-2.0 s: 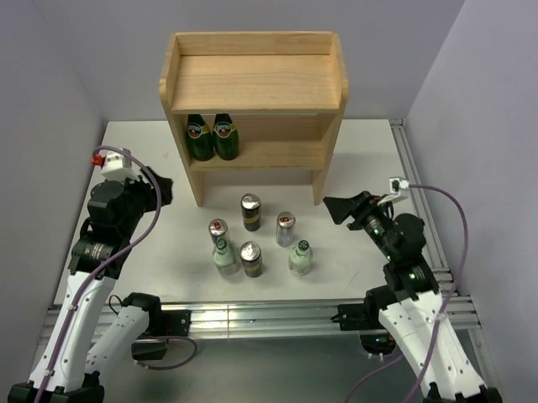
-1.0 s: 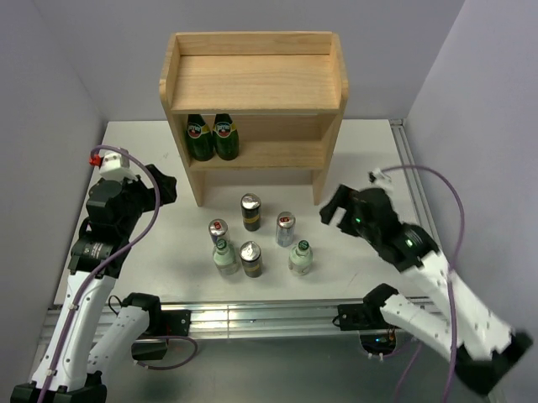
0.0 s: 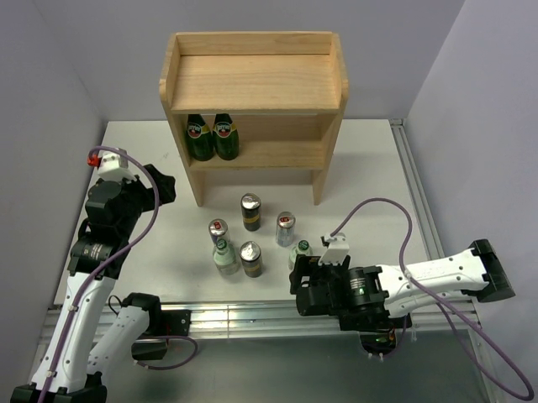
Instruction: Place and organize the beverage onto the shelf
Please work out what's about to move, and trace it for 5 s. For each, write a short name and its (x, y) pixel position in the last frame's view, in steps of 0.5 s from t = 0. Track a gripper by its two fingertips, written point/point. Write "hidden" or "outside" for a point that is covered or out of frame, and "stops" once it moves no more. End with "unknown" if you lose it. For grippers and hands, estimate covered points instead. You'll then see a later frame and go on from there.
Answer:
clear glass bottle: (300, 258) (300, 258) (300, 254) (301, 251) (303, 250) (301, 242) (300, 227) (301, 178) (301, 145) (306, 131) (306, 127)
robot's right gripper: (293, 275)/(322, 274) (289, 272)/(317, 274) (288, 256)/(316, 260) (290, 250)/(317, 255) (293, 247)/(315, 251) (290, 257)/(312, 260) (281, 237)/(305, 234) (284, 189)/(308, 187) (287, 157)/(311, 159) (291, 144)/(314, 148) (295, 134)/(317, 141)

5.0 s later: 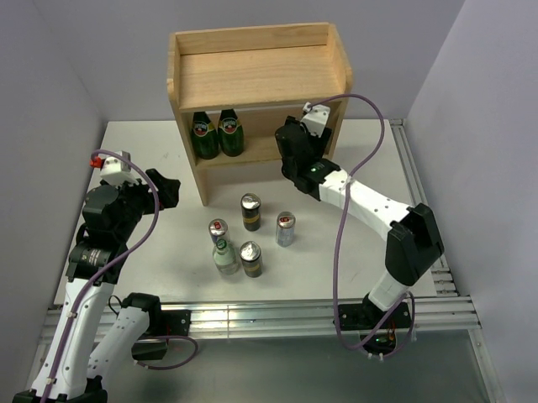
robot's right gripper: (296, 133)/(318, 140) (298, 128)/(318, 136) (297, 127)/(318, 136) (288, 132)/(314, 142) (286, 137)/(314, 147) (282, 149)/(310, 158) (275, 177)/(305, 181) (263, 212)/(297, 211) (212, 294)/(242, 274) (207, 291)/(234, 275) (209, 284)/(236, 271)

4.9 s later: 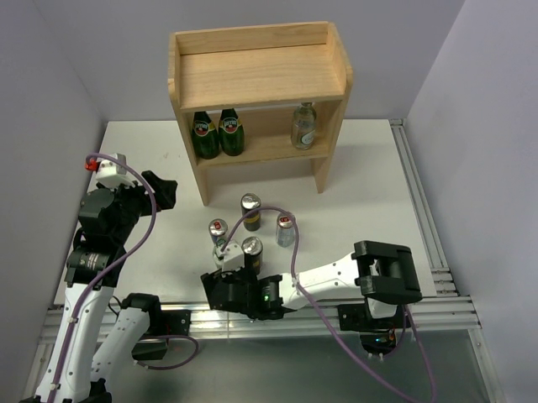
clear glass bottle: (224, 257) (220, 255) (219, 254) (220, 253) (223, 250) (238, 245) (259, 192) (274, 148) (269, 134) (273, 130) (276, 129)
black and yellow can: (253, 254) (246, 242) (244, 240) (244, 240) (245, 239) stops
robot's right gripper: (208, 287)/(235, 274) (208, 274)/(235, 264) (206, 271)/(233, 260) (208, 260)/(233, 252) (214, 257)/(235, 251) (222, 255)/(246, 246) (248, 199)/(273, 195) (263, 158)/(288, 157) (260, 143)/(284, 143) (267, 135)/(290, 138) (268, 133)/(291, 137)

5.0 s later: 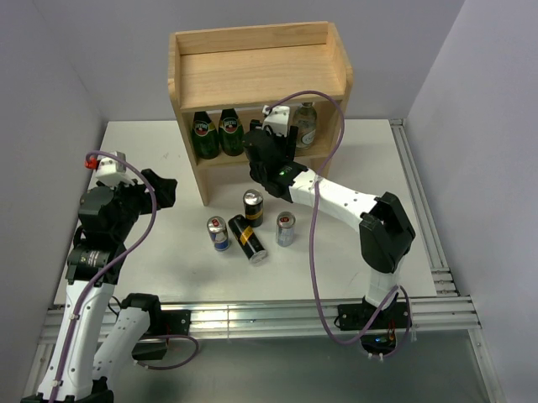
robot's left gripper: (145, 185)/(174, 180) (145, 185)/(174, 180) (144, 185)/(173, 180) (144, 185)/(173, 180) (144, 185)/(173, 180) (177, 197)/(203, 193) (208, 226)/(240, 222) (206, 242)/(236, 238) (206, 234)/(234, 229) (213, 229)/(228, 227) (213, 224)/(230, 221)
robot's right gripper: (267, 133)/(291, 137) (267, 133)/(292, 138) (268, 139)/(293, 143) (266, 153)/(292, 157) (266, 173)/(294, 176) (291, 209)/(318, 208) (295, 219)/(322, 216) (296, 227)/(322, 224) (295, 231)/(321, 227) stops

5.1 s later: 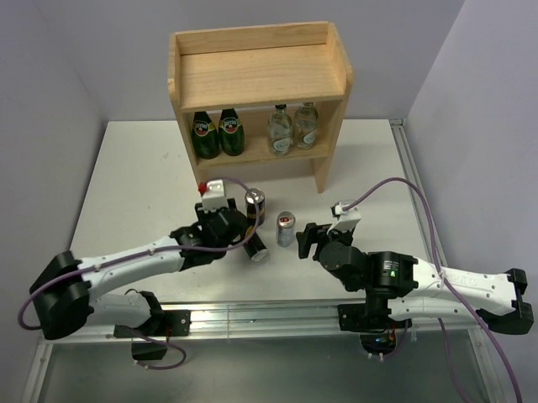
robot's left gripper: (215, 216)/(233, 213) (204, 126)/(227, 123) (195, 80)/(220, 79) (179, 70)/(203, 69) (177, 64)/(202, 62) (168, 63)/(206, 59) (168, 64)/(207, 59) (170, 100)/(209, 97) (186, 161)/(222, 163) (248, 242)/(274, 253) (270, 239)/(295, 250)
robot's right gripper: (298, 233)/(324, 229) (300, 231)/(326, 228) (308, 231)/(333, 229) stops

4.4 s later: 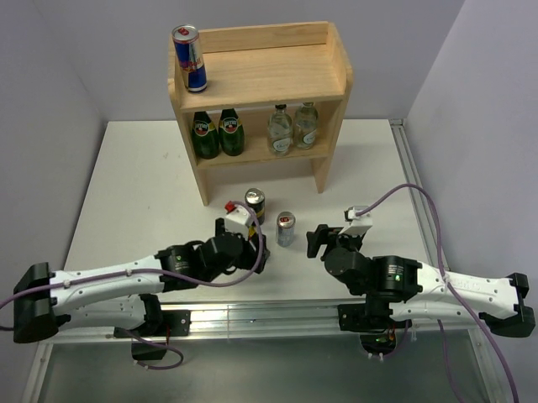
blue and silver Red Bull can: (285, 229) (284, 229) (284, 228) (282, 220) (278, 185) (253, 95) (234, 65) (219, 55) (212, 54) stops
robot's left gripper: (242, 240)/(268, 251) (269, 241)/(294, 252) (270, 227)/(295, 237) (278, 220)/(293, 225) (279, 192)/(297, 198) (247, 89)/(271, 91) (225, 70)/(250, 71) (207, 63)/(231, 63) (202, 61)/(225, 59) (203, 69)/(234, 67) (205, 78)/(236, 76)

